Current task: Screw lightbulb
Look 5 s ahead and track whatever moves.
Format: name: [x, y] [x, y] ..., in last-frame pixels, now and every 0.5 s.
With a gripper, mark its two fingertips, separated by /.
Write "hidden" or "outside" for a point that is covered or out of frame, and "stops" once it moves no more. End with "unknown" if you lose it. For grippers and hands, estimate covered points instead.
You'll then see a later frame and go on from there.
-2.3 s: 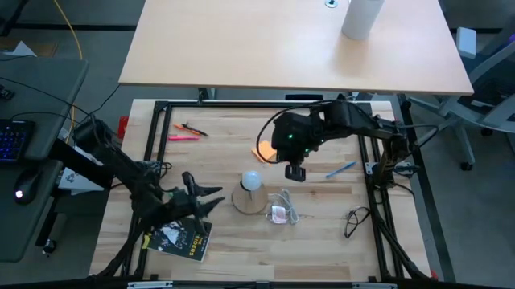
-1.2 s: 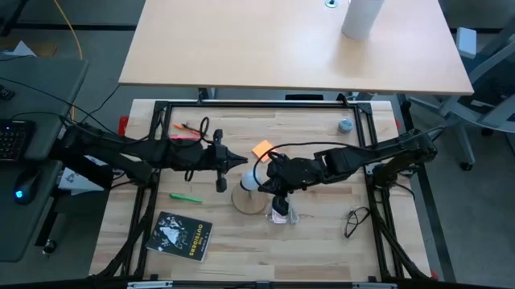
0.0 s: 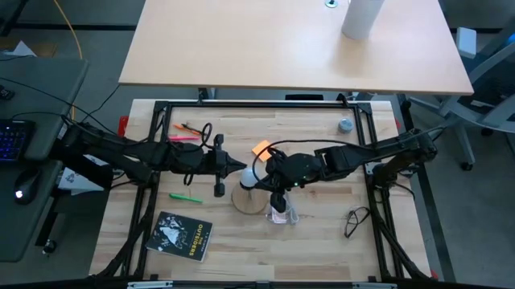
robot's left gripper: [247, 167]/[247, 167] [245, 168]/[245, 168] [244, 167]/[244, 167] [246, 164]/[246, 164] [250, 166]/[250, 166] [252, 165]/[252, 165] [252, 160]/[252, 160] [254, 159]/[254, 159] [253, 154]/[253, 154] [249, 147]/[249, 147] [244, 144]/[244, 144]
robot's right gripper: [255, 185]/[255, 185] [254, 182]/[254, 182] [253, 181]/[253, 181] [252, 180]/[252, 180] [252, 181]/[252, 181] [245, 186]/[245, 186] [242, 182]/[242, 182] [243, 181]/[243, 181] [243, 184]/[243, 184] [244, 186]/[244, 186] [243, 189]/[243, 189]

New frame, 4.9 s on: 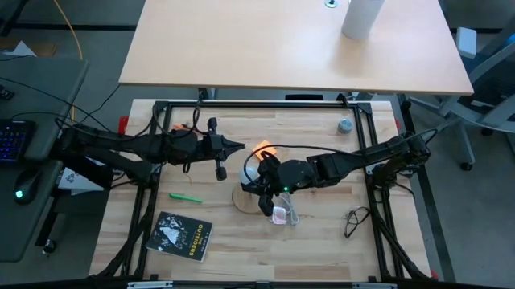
white light bulb: [249, 176] [249, 175] [249, 175] [249, 175] [249, 176] [249, 175] [248, 175] [248, 176] [248, 176] [249, 176] [261, 174]
robot's left gripper: [245, 145]/[245, 145] [237, 142]/[237, 142] [233, 165]/[233, 165] [233, 192]/[233, 192] [252, 193]/[252, 193] [253, 185]/[253, 185] [252, 184]/[252, 184] [249, 181]/[249, 181] [249, 180]/[249, 180] [249, 180]/[249, 180] [245, 171]/[245, 171]
robot's right gripper: [243, 188]/[243, 188] [252, 197]/[252, 197] [271, 182]/[271, 182] [257, 156]/[257, 156] [247, 160]/[247, 160] [245, 161]/[245, 161] [247, 167]/[247, 167] [247, 170]/[247, 170] [248, 172]/[248, 172] [250, 174]/[250, 174] [253, 187]/[253, 187]

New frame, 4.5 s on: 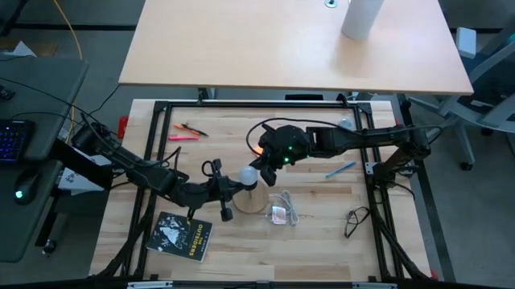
white light bulb: [249, 176] [261, 174] [271, 173] hidden [302, 163] [314, 171] [317, 190] [313, 199] hidden hidden hidden
robot's left gripper: [249, 180]/[249, 180] [245, 171]/[245, 171] [245, 172]/[245, 172] [238, 162]/[238, 162] [235, 161]/[235, 161] [232, 164]/[232, 164] [227, 161]/[227, 161] [227, 161]/[227, 161] [228, 154]/[228, 154] [227, 126]/[228, 132] [220, 116]/[222, 133]
robot's right gripper: [250, 174]/[250, 174] [253, 187]/[253, 187] [256, 186]/[256, 186] [287, 169]/[287, 169] [305, 151]/[316, 144] [305, 172]/[319, 169] [310, 190]/[315, 177] [307, 207]/[312, 195] [304, 188]/[307, 180] [264, 127]/[270, 121] [250, 113]/[253, 107]

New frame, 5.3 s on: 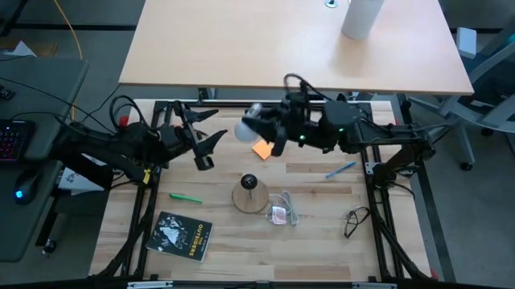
white light bulb: [249, 125] [260, 159] [263, 173] [265, 175] [265, 175] [265, 174] [265, 171] [265, 167] [232, 118] [230, 110] [232, 116]
robot's left gripper: [218, 111]/[226, 128] [237, 136]/[236, 151] [251, 159]/[248, 172] [258, 168]/[256, 182] [258, 172]/[257, 178] [259, 170]/[258, 178] [257, 169]/[256, 175] [253, 161]/[253, 166] [219, 110]/[219, 116] [215, 103]/[215, 110] [222, 103]/[222, 109]
robot's right gripper: [244, 117]/[246, 112] [253, 159]/[255, 151] [252, 183]/[254, 174] [254, 183]/[255, 174] [254, 183]/[256, 174] [253, 182]/[254, 173] [254, 178]/[256, 168] [258, 171]/[262, 154] [251, 148]/[257, 130] [241, 121]/[244, 103] [243, 131]/[241, 113]

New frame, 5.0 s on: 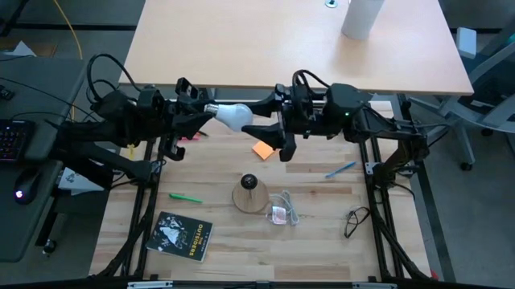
white light bulb: [232, 116] [233, 108] [225, 97] [224, 101] [233, 107] [244, 109] [248, 112] [248, 113] [257, 122] [262, 160] [262, 169]
robot's left gripper: [222, 103]/[222, 109] [214, 97]/[214, 104] [207, 91]/[207, 98] [202, 95]/[201, 101] [213, 97]/[212, 104] [227, 102]/[226, 109] [229, 104]/[228, 110] [231, 106]/[230, 112] [226, 108]/[226, 119] [221, 146]/[222, 154] [223, 185]/[223, 185]
robot's right gripper: [243, 131]/[241, 113] [246, 120]/[247, 103] [250, 122]/[251, 104] [248, 124]/[252, 100] [249, 121]/[249, 98] [248, 121]/[247, 98] [247, 123]/[247, 103] [246, 122]/[246, 107] [252, 129]/[253, 114] [258, 174]/[261, 159] [261, 180]/[264, 165]

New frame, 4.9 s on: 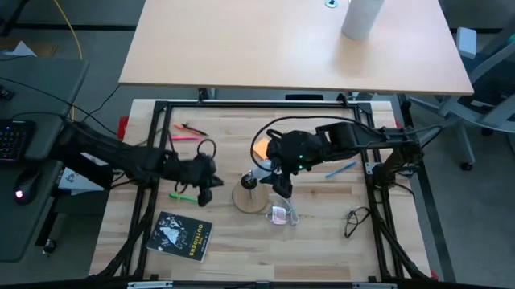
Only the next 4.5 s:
white light bulb: [262, 169] [262, 168] [269, 168] [276, 170] [292, 171] [298, 169] [301, 167] [299, 168] [299, 166] [307, 165]
lamp with round wooden base: [250, 195] [250, 195] [254, 195] [271, 194] [281, 193] [284, 193] [286, 193] stops
coiled white cord with tag: [282, 209] [282, 209] [284, 209] [299, 211] [309, 211] [312, 211] stops
robot's left gripper: [223, 182]/[223, 183] [224, 194]/[224, 194] [232, 199]/[232, 199] [252, 198]/[252, 198] [261, 199]/[261, 199] [262, 196]/[262, 196] [265, 194]/[265, 194] [271, 192]/[271, 192] [271, 197]/[271, 197] [269, 199]/[269, 199]
robot's right gripper: [262, 180]/[265, 165] [261, 178]/[264, 163] [267, 181]/[270, 165] [278, 183]/[281, 168] [295, 183]/[297, 168] [295, 185]/[297, 170] [299, 180]/[301, 165] [297, 179]/[299, 164] [296, 178]/[298, 162] [306, 177]/[308, 162]

